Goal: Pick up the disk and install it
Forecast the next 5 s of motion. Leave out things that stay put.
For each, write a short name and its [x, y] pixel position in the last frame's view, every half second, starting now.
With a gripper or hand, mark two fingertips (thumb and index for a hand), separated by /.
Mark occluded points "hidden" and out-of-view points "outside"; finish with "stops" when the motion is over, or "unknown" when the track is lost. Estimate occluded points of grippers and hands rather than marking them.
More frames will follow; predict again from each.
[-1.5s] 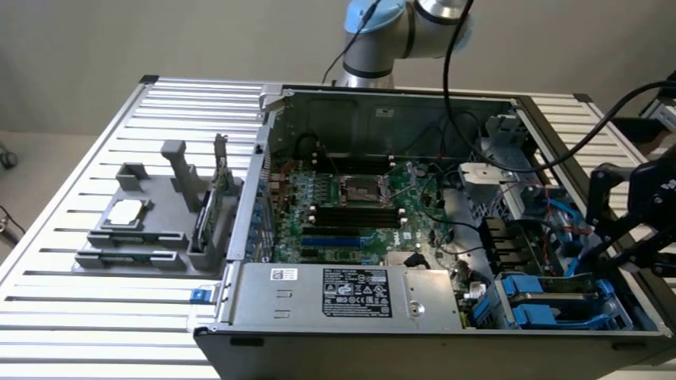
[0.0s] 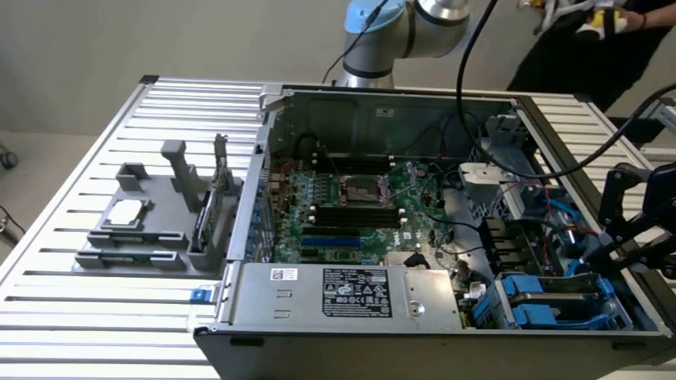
white and yellow gloves: [579, 13] [539, 14] [533, 11] [554, 15] [572, 18] [566, 18] hidden hidden [326, 15] [220, 12] hidden
human hand on the left: [541, 3]/[534, 8] [504, 4]/[500, 11] outside outside [541, 17]/[542, 30] [531, 15]/[531, 28] outside outside [320, 6]/[318, 18] outside outside
human hand on the right: [604, 12]/[597, 26] [564, 13]/[555, 26] [549, 4]/[542, 17] [577, 7]/[571, 21] [600, 11]/[593, 26] [593, 11]/[585, 25] outside outside outside [175, 2]/[182, 13] outside

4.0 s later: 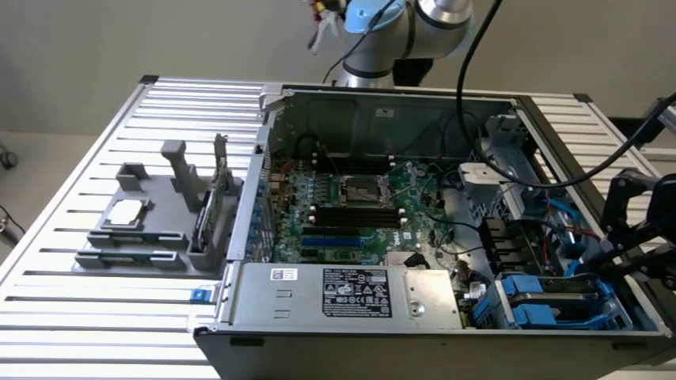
white and yellow gloves: [326, 15] [220, 12] hidden hidden hidden hidden hidden hidden hidden hidden hidden

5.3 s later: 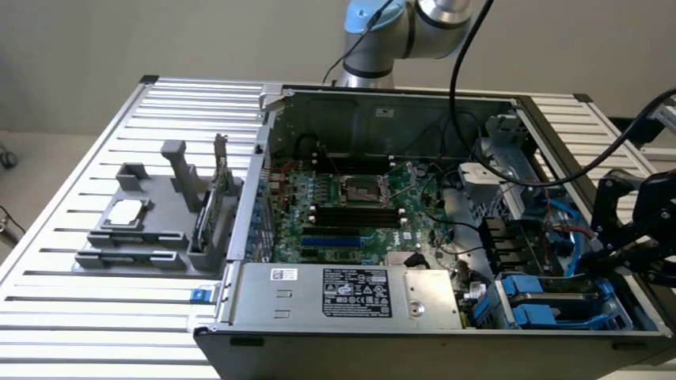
gripper: [583, 273]/[578, 268] [577, 270]/[572, 265] [576, 268]/[572, 263] [576, 267]/[571, 262] [575, 266]/[570, 261] [572, 264]/[568, 258] [569, 263]/[565, 258] [569, 268]/[564, 263] [569, 273]/[564, 268] [567, 276]/[562, 271] [566, 278]/[561, 273]

